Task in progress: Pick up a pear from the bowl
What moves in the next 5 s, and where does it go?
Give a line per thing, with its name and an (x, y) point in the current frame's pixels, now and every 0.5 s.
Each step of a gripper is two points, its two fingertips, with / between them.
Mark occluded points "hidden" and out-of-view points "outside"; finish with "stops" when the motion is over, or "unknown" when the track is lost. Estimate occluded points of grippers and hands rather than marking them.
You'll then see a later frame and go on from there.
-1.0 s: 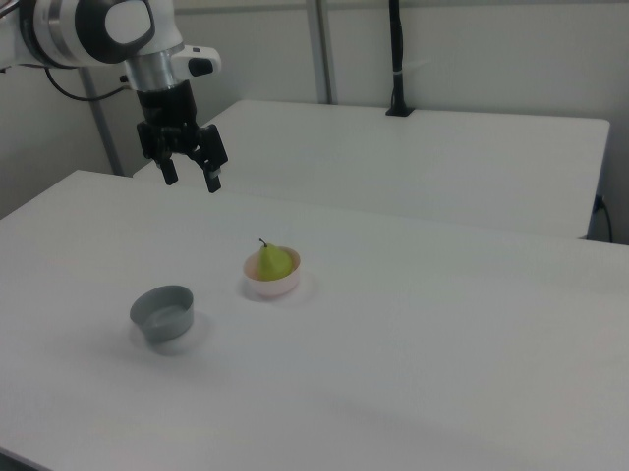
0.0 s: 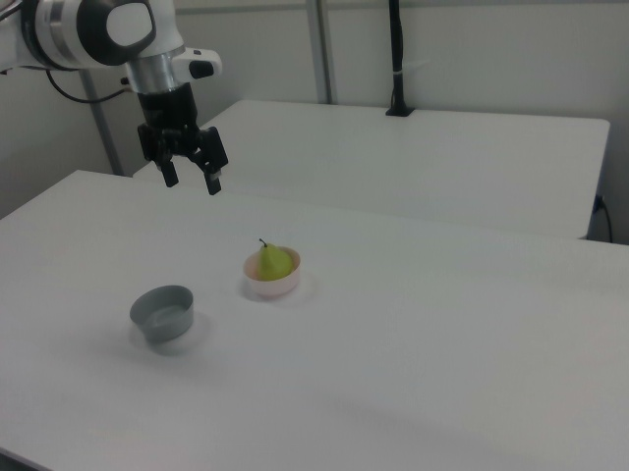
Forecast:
green pear: (274, 264) (274, 264) (274, 264) (274, 264) (274, 264) (275, 264) (275, 265) (276, 261) (281, 246) (287, 232) (324, 253)
gripper: (215, 192)/(177, 185) (244, 197)/(206, 191) (273, 223)/(235, 218) (287, 247)/(251, 242) (290, 256)/(255, 251) (291, 261)/(261, 259) (289, 268)/(259, 266) (288, 267)/(262, 266) (283, 252)/(255, 250) (296, 231)/(267, 230) (344, 247)/(311, 248)

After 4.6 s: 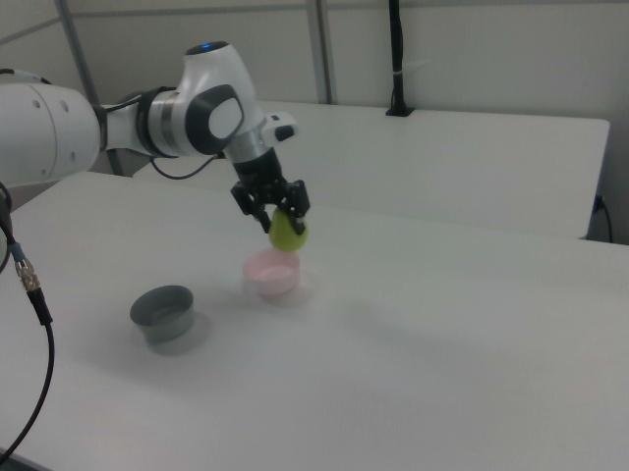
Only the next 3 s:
green pear: (288, 229) (333, 258) (377, 288) (378, 293) stops
gripper: (303, 232)/(274, 231) (353, 255)/(319, 257) (394, 287)/(361, 289) (395, 292)/(362, 293) (400, 289)/(359, 290) (404, 265)/(360, 266) (309, 216)/(269, 214)

